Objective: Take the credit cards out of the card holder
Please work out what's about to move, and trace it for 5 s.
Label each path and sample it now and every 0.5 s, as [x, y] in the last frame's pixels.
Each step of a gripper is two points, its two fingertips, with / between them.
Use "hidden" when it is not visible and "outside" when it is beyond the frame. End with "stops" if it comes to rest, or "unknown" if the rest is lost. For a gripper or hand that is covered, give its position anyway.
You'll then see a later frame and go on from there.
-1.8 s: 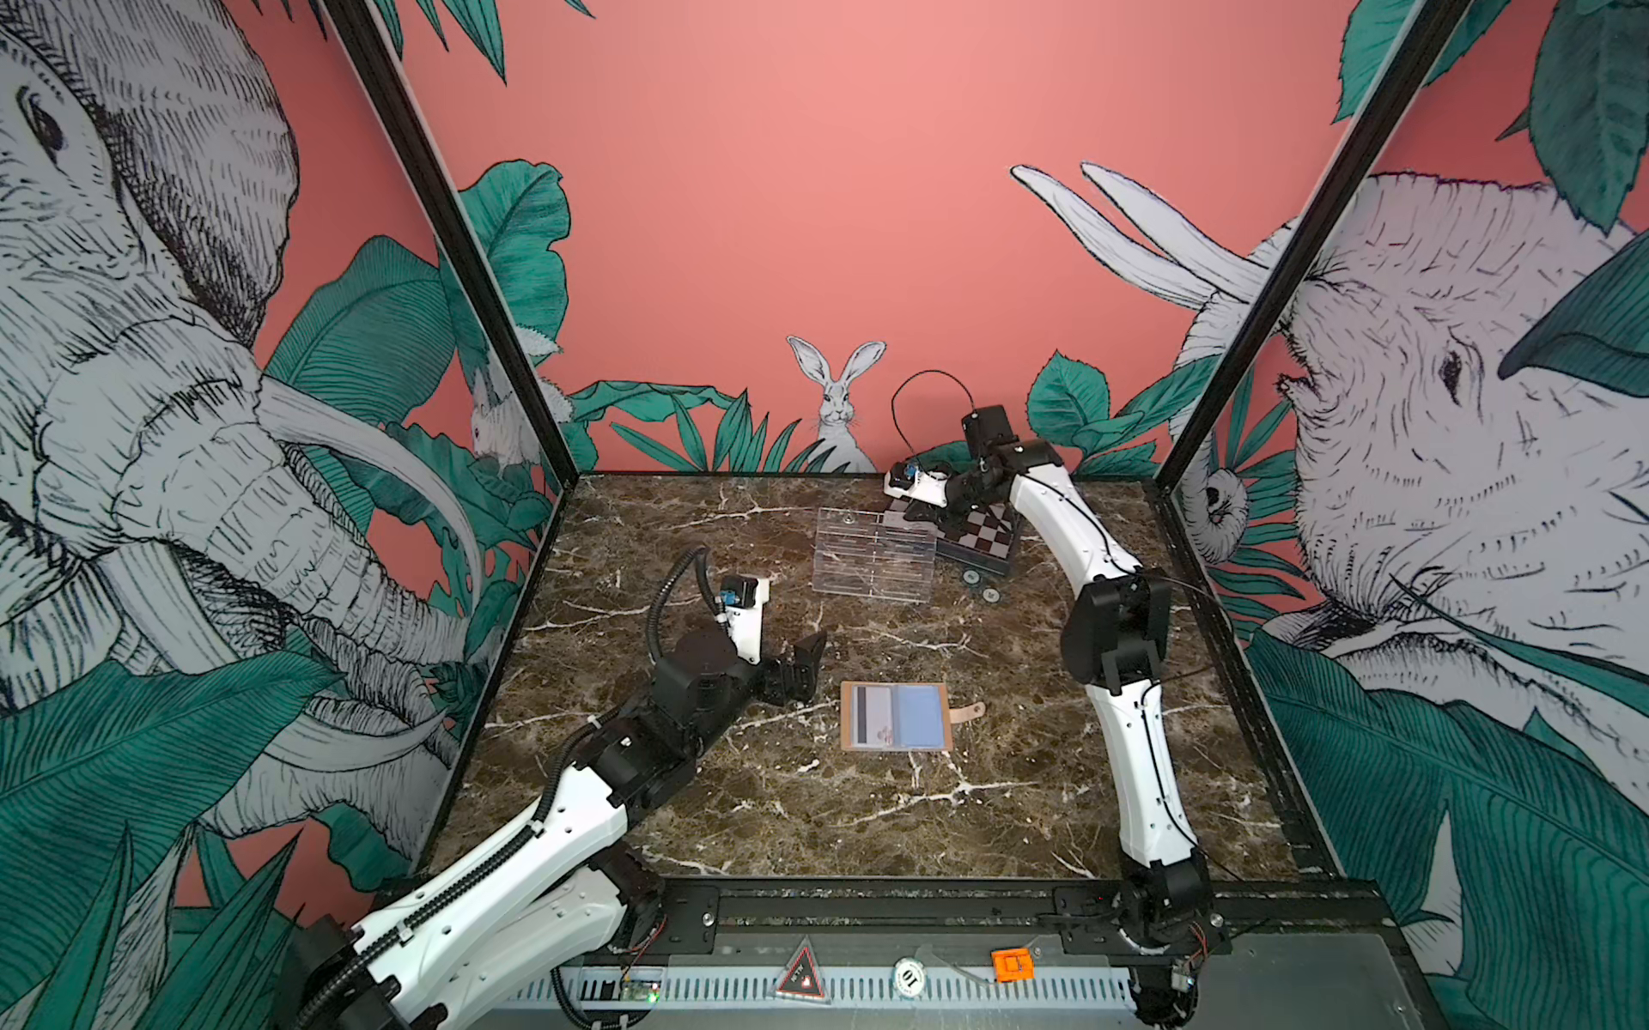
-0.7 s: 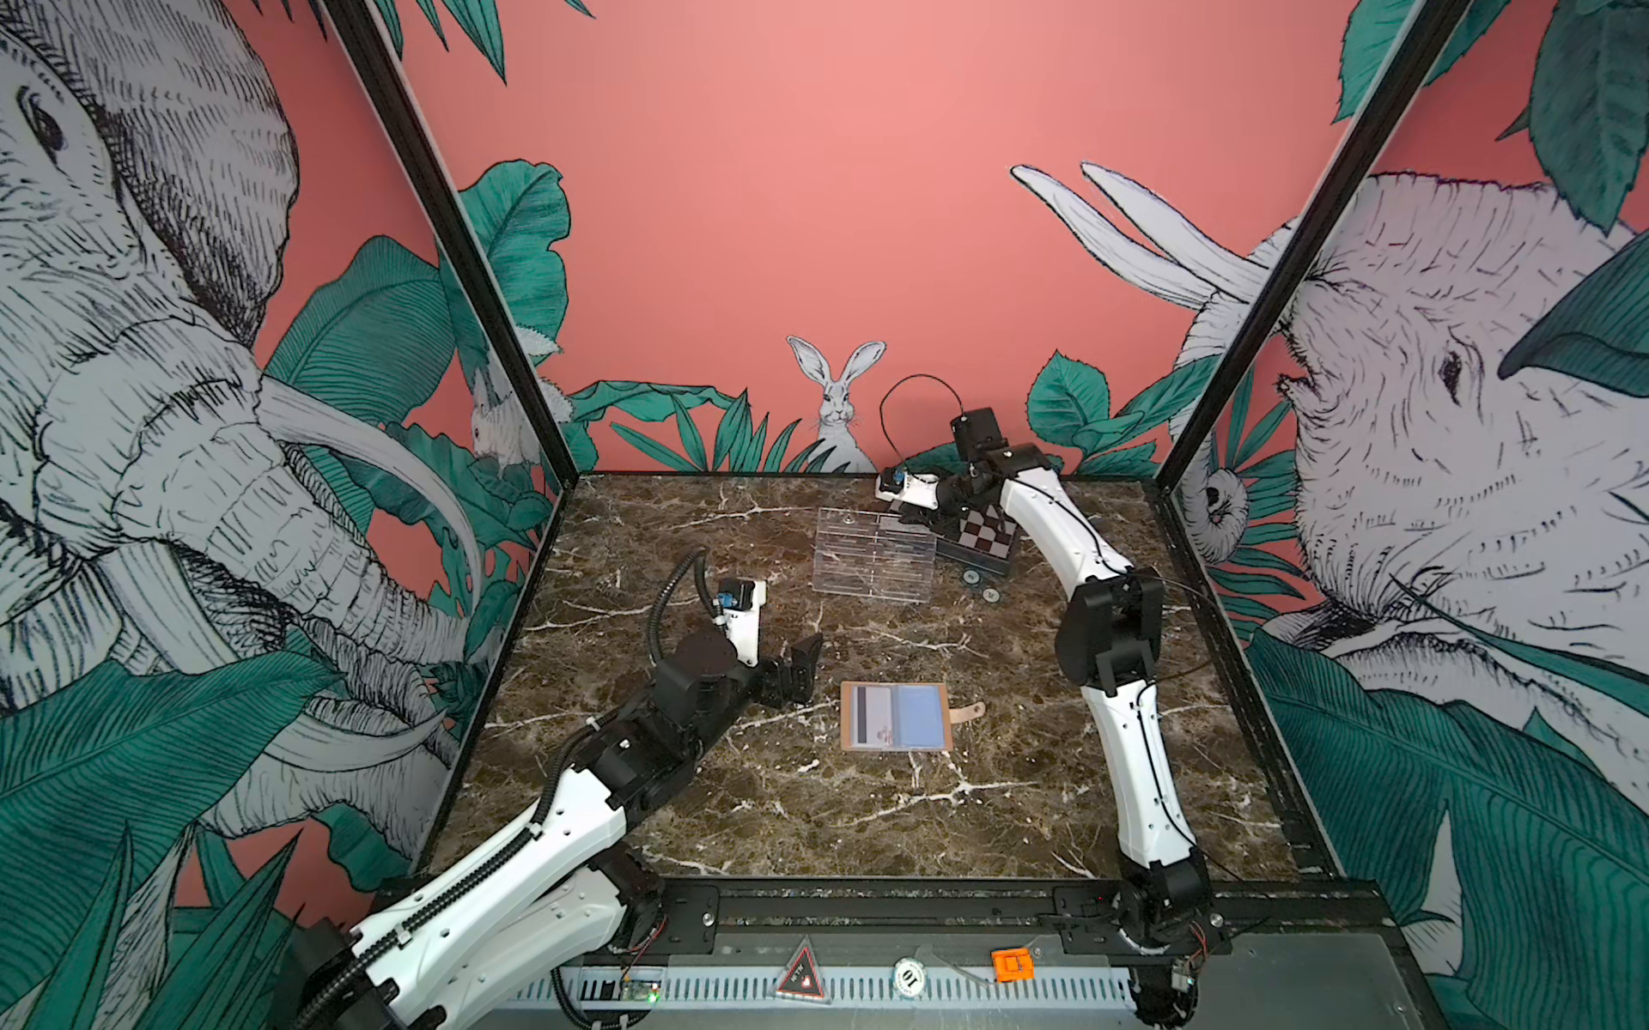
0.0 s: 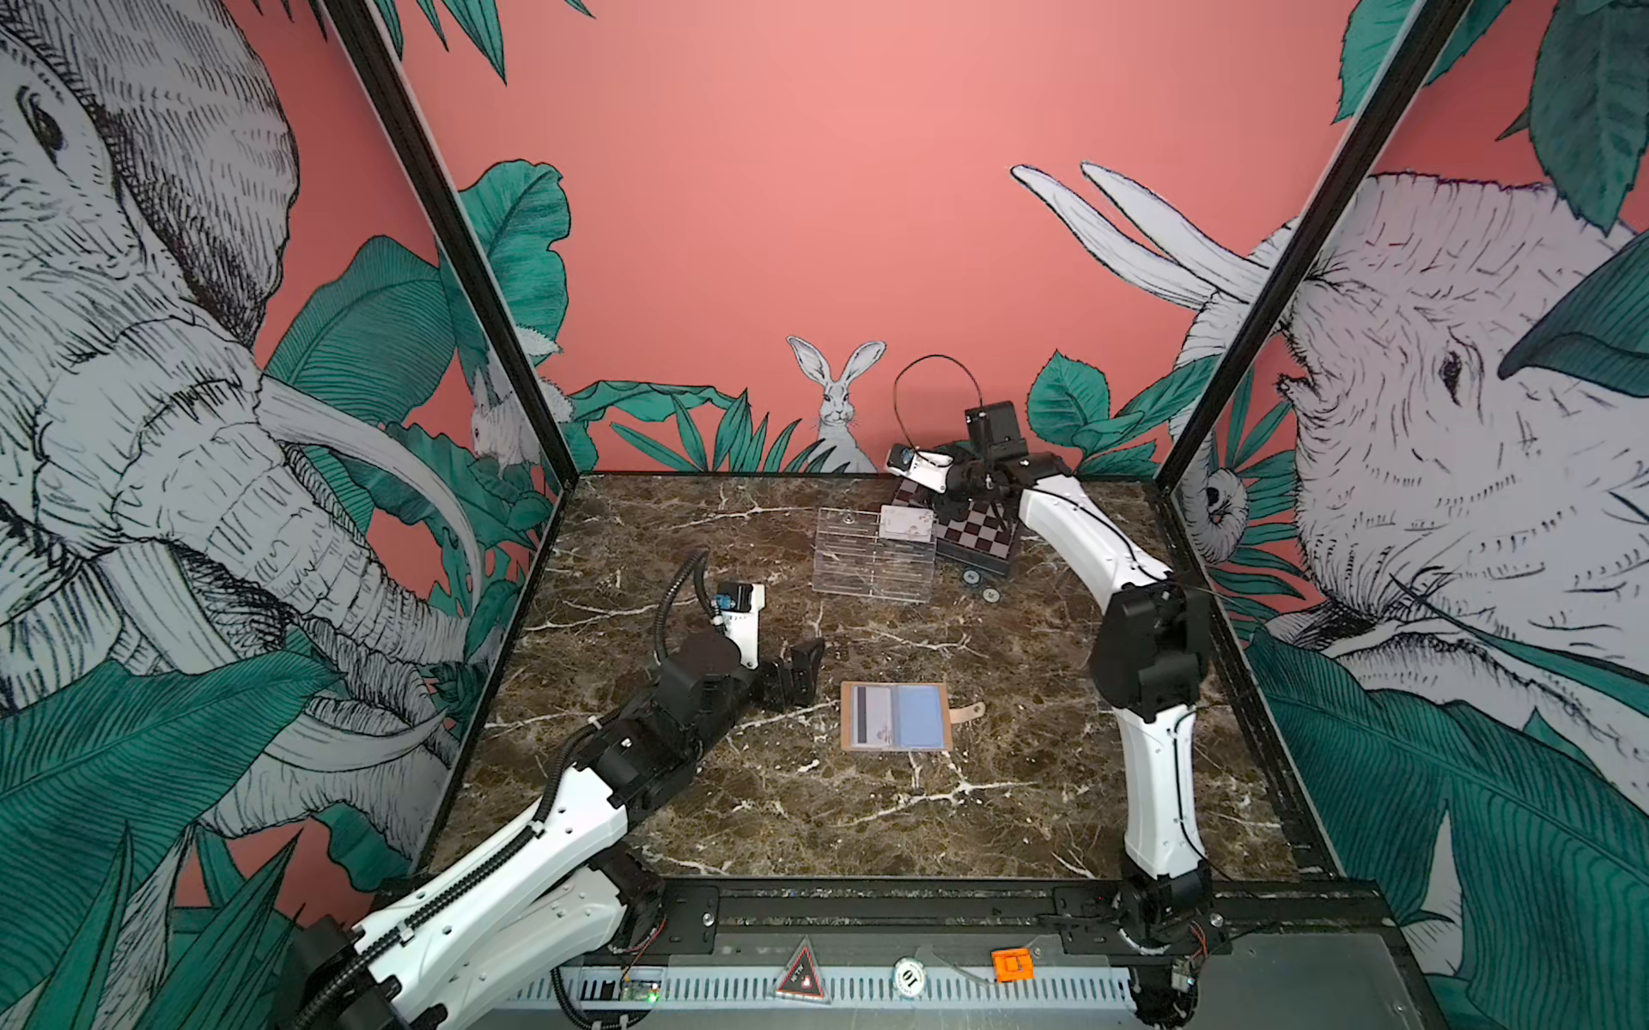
robot's left gripper: [759, 633]/[822, 642] [760, 675]/[818, 671] [781, 702]/[831, 690] [809, 718]/[853, 700] [816, 733]/[859, 709] [832, 732]/[869, 708] [847, 731]/[872, 715] [858, 724]/[867, 718] stops
robot's right gripper: [911, 497]/[919, 472] [958, 488]/[1011, 440] [1002, 539]/[1065, 523] [982, 603]/[1018, 601] [935, 669]/[953, 671] [917, 706]/[928, 708] [924, 727]/[930, 728] stops

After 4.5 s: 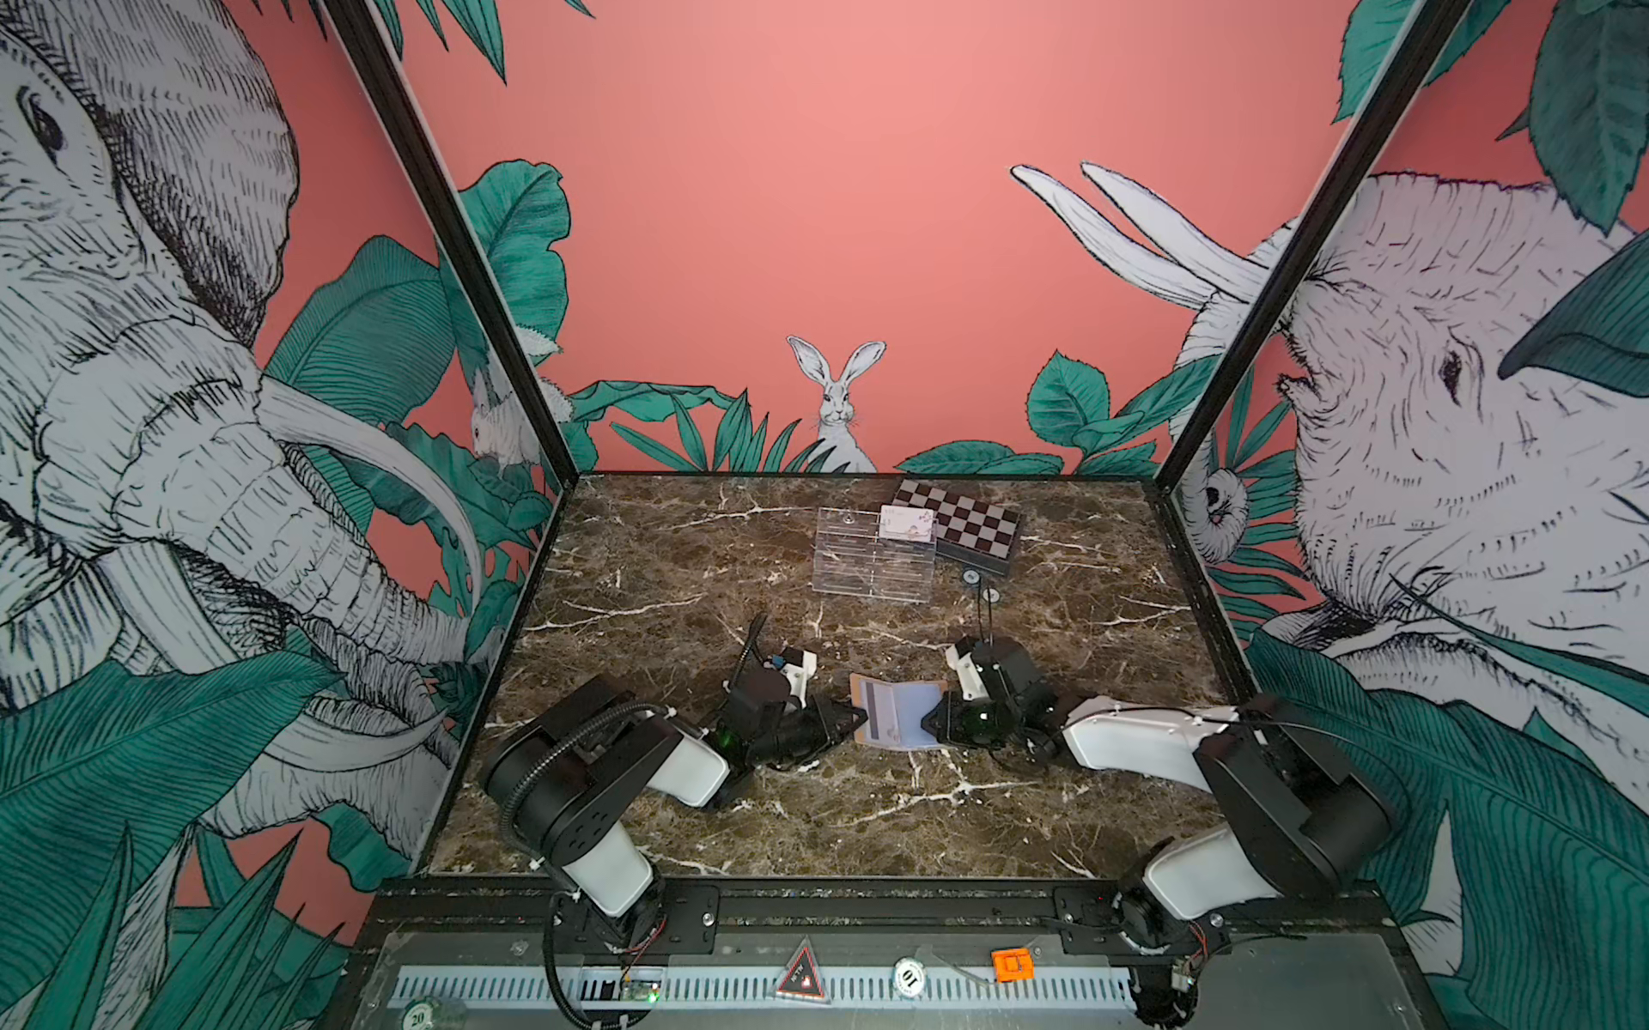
robot's right gripper: [923, 724]/[927, 725] [923, 724]/[927, 725] [922, 723]/[926, 724] [921, 724]/[926, 725] [920, 723]/[927, 724] [911, 698]/[945, 702] [885, 711]/[937, 711] [876, 719]/[929, 718] stops

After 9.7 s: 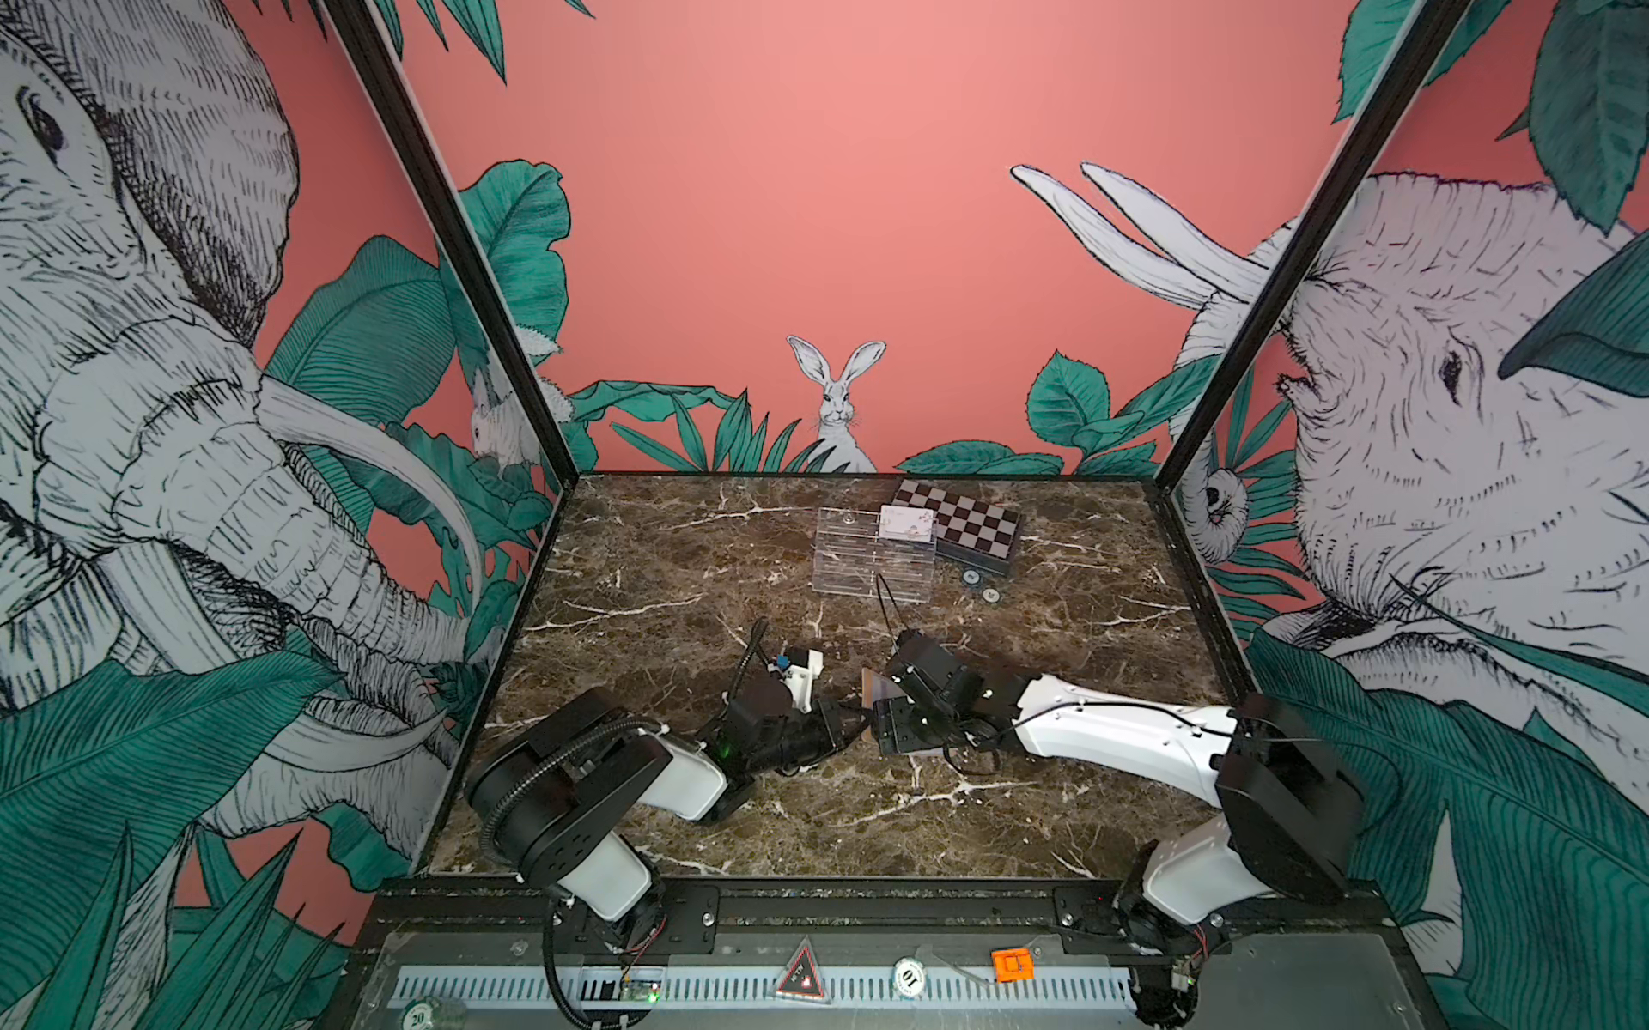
robot's left gripper: [874, 719]/[874, 718] [874, 719]/[874, 719] [874, 719]/[875, 719] [872, 723]/[872, 722] [852, 733]/[868, 726] [803, 705]/[848, 693] [817, 691]/[866, 683] [851, 704]/[891, 690] [860, 715]/[892, 700] [873, 726]/[896, 714] [882, 736]/[900, 726]
robot's right gripper: [874, 729]/[922, 721] [882, 727]/[927, 719] [891, 725]/[937, 718] [921, 722]/[968, 718] [947, 708]/[1005, 708] [974, 686]/[1034, 687] [963, 672]/[1005, 679] [940, 671]/[961, 679] [921, 697]/[930, 700] [918, 713]/[921, 714] [929, 724]/[931, 724]

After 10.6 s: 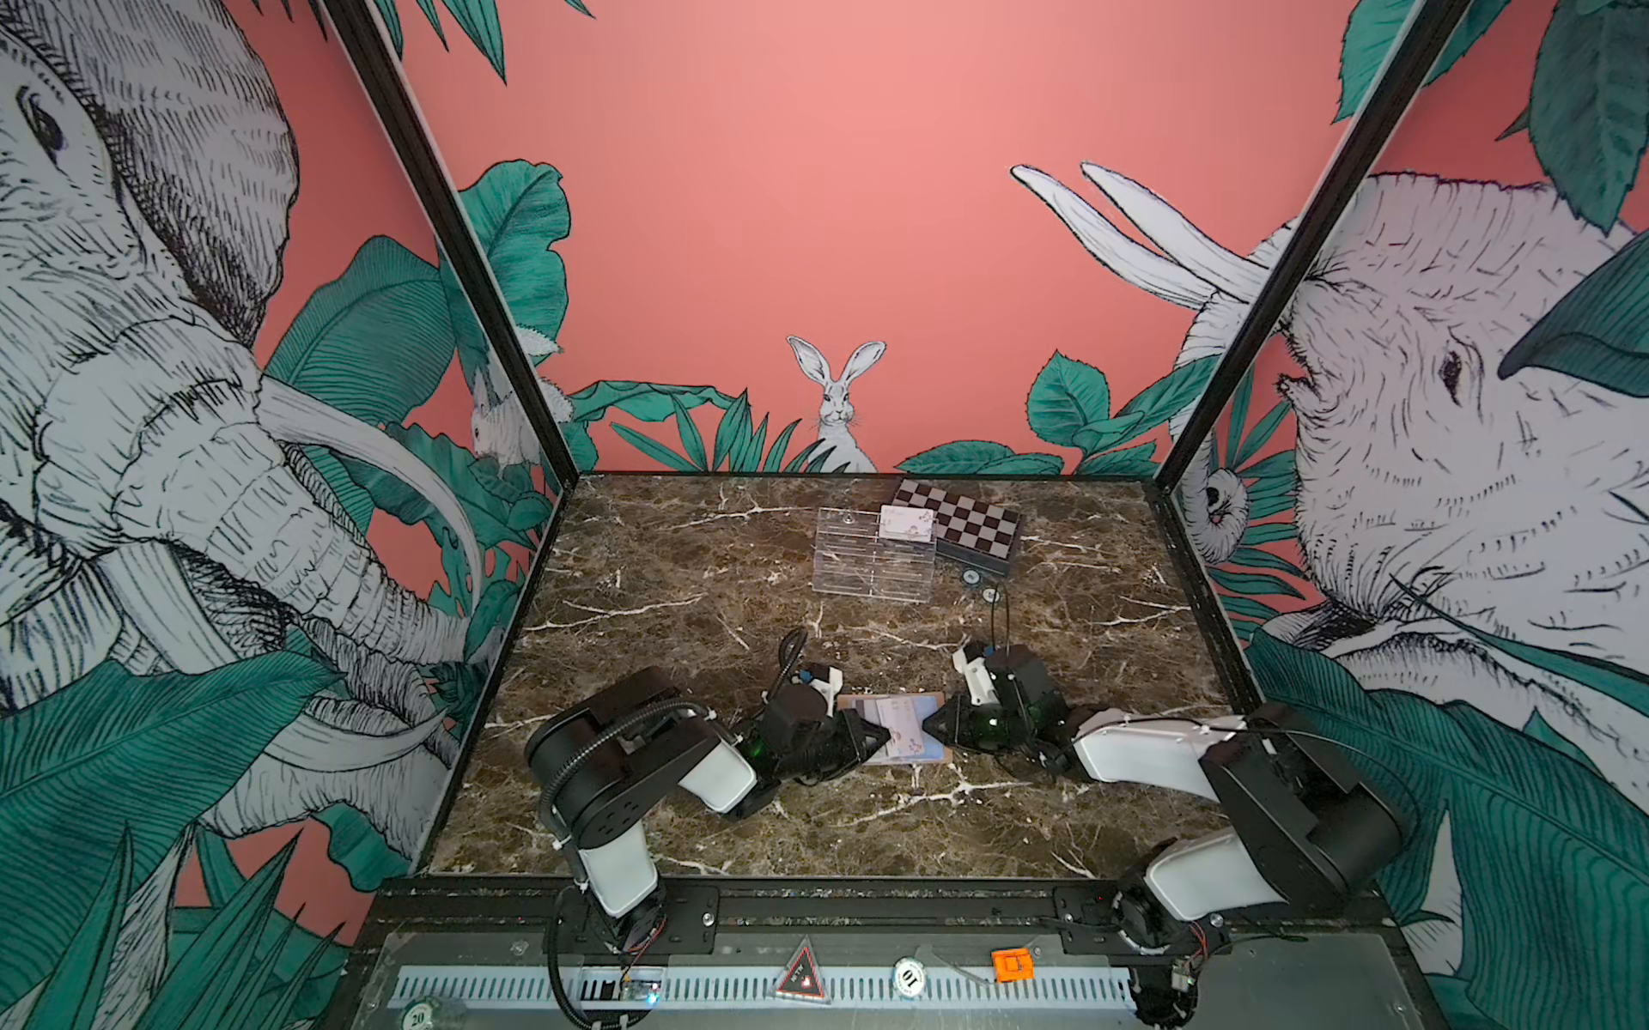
pale pink credit card: [899, 726] [897, 726] [894, 726] [881, 700] [885, 676] [909, 633] [930, 596] [934, 582] [930, 582] [931, 590] [933, 603]
robot's left gripper: [886, 739]/[890, 737] [890, 739]/[894, 737] [890, 734]/[891, 733] [876, 708]/[876, 708] [872, 689]/[873, 689] [903, 642]/[904, 641] [924, 596]/[925, 595] [928, 595]/[928, 595] [927, 594]/[927, 593] [926, 601]/[927, 600] [903, 617]/[926, 597]
robot's right gripper: [924, 726]/[930, 728] [927, 729]/[929, 730] [927, 729]/[929, 730] [930, 732]/[932, 733] [922, 692]/[950, 698] [965, 619]/[1007, 635] [965, 579]/[985, 600] [957, 588]/[968, 605] [945, 594]/[950, 602] [945, 600]/[946, 601] [945, 614]/[946, 614]

